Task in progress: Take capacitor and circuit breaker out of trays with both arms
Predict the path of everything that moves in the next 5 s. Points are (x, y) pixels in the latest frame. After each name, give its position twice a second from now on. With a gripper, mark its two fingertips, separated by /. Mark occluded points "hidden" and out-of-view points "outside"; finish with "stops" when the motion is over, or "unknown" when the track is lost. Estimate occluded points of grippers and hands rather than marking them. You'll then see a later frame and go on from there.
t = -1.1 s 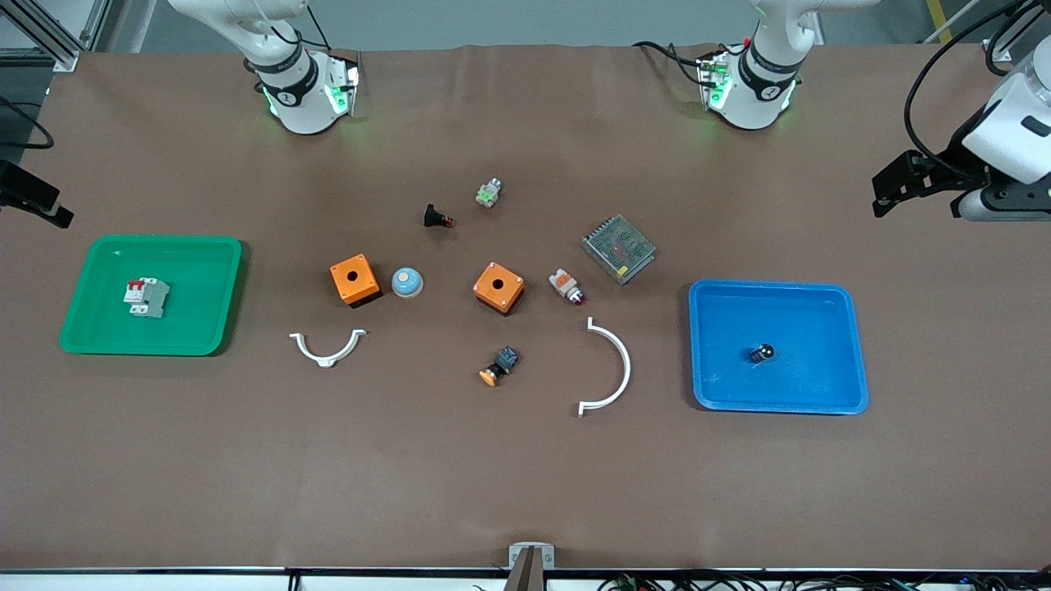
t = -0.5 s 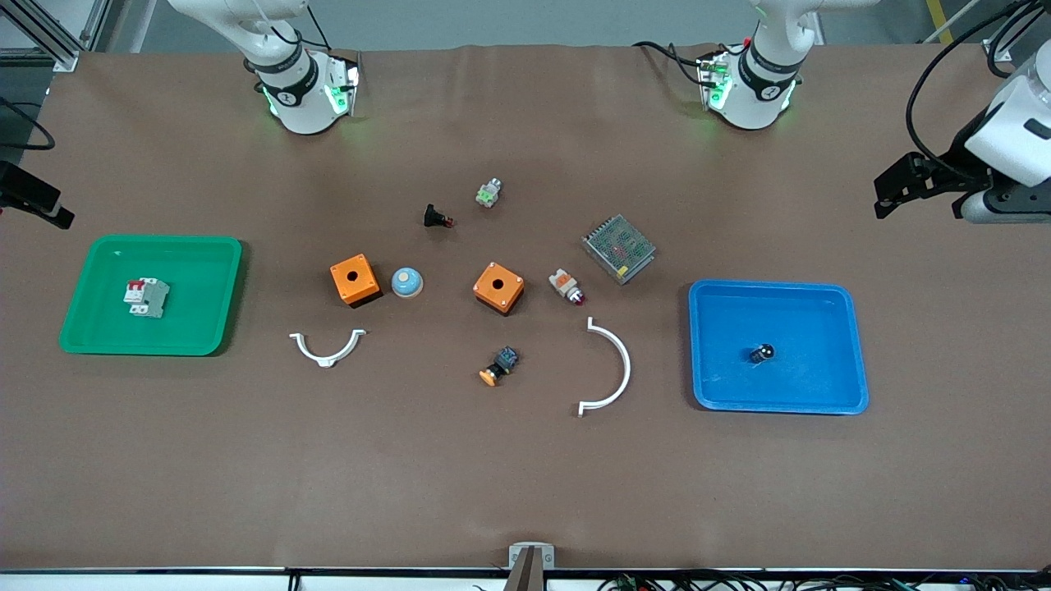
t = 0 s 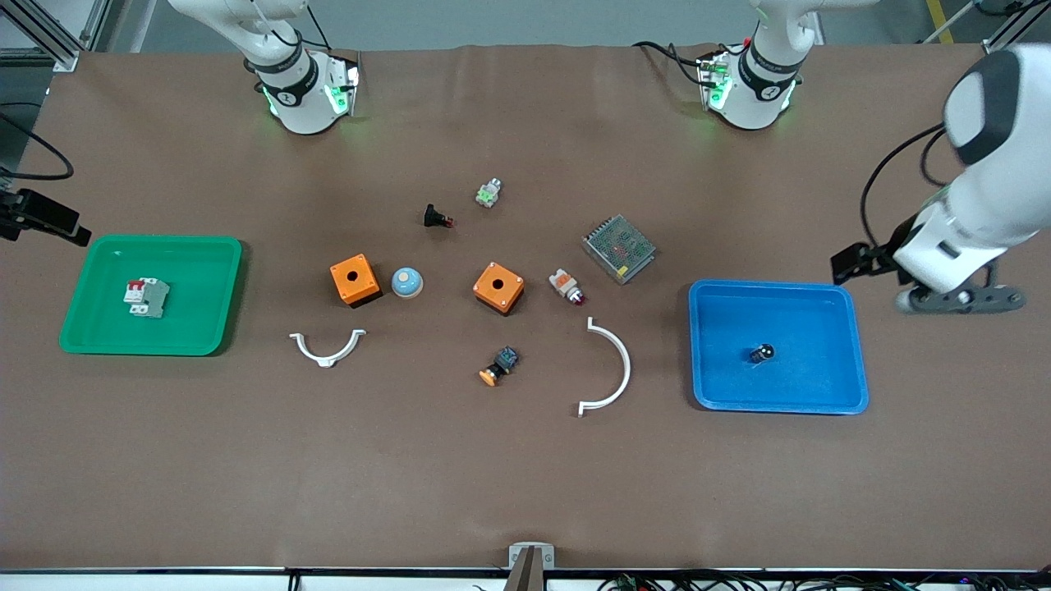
small black capacitor: (762, 353) (762, 353) (762, 353) (762, 353) (708, 351) (651, 350) (584, 352) (576, 359) (590, 363) stops
white and red circuit breaker: (146, 297) (146, 297) (146, 297) (146, 297) (146, 297) (146, 297) (146, 297) (144, 293) (188, 279) (325, 303) (388, 318)
robot's left gripper: (839, 278)/(899, 278) (783, 331)/(832, 331) (755, 350)/(787, 350) (752, 356)/(768, 356) (726, 364)/(743, 366) (651, 358)/(669, 357) (590, 357)/(606, 354) (581, 365)/(598, 361) (609, 384)/(655, 370) (741, 376)/(799, 359) (885, 308)/(957, 297)
robot's right gripper: (20, 234)/(85, 239) outside/(61, 274) (24, 302)/(76, 303) (88, 295)/(133, 297) (96, 291)/(138, 295) (117, 289)/(156, 291) (135, 292)/(152, 293) (126, 287)/(144, 288) (176, 264)/(198, 266) (331, 281)/(353, 282) (381, 317)/(401, 318)

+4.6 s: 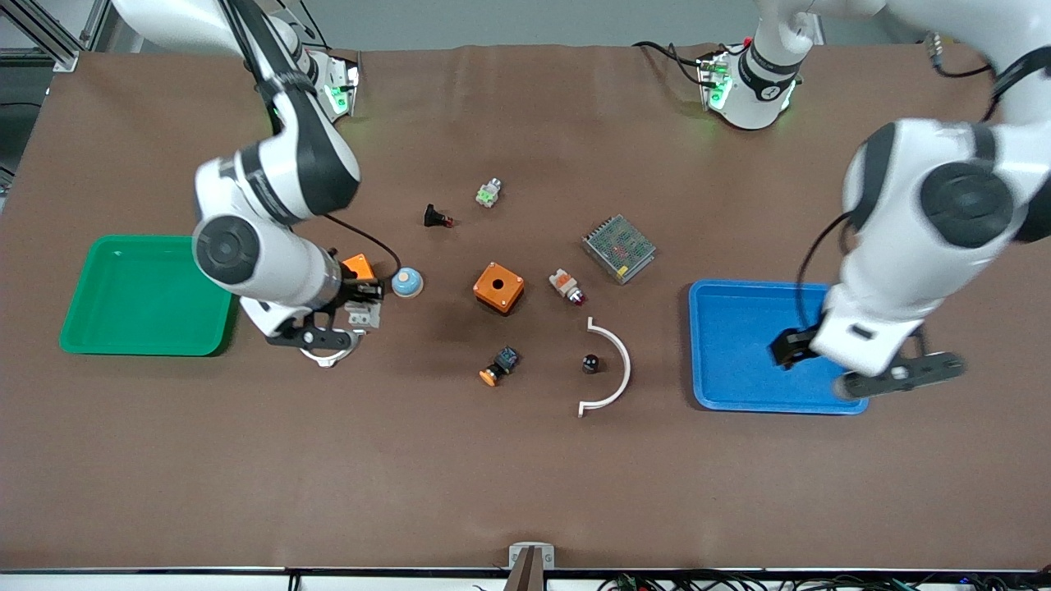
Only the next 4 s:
white and red circuit breaker: (365, 310) (397, 322) (430, 333) stops
robot's left gripper: (788, 364)/(850, 350) (896, 284)/(970, 274) (893, 228)/(964, 224) (886, 209)/(957, 205) (881, 213)/(951, 209) (901, 219)/(970, 213) (887, 218)/(957, 215) (894, 218)/(964, 214) (897, 218)/(967, 213)
robot's right gripper: (354, 296)/(375, 298) (394, 321)/(413, 321) (421, 324)/(439, 326) (414, 326)/(437, 329) (351, 272)/(400, 282) (185, 227)/(236, 236) (66, 213)/(122, 218) (10, 205)/(75, 211) (8, 209)/(75, 215)

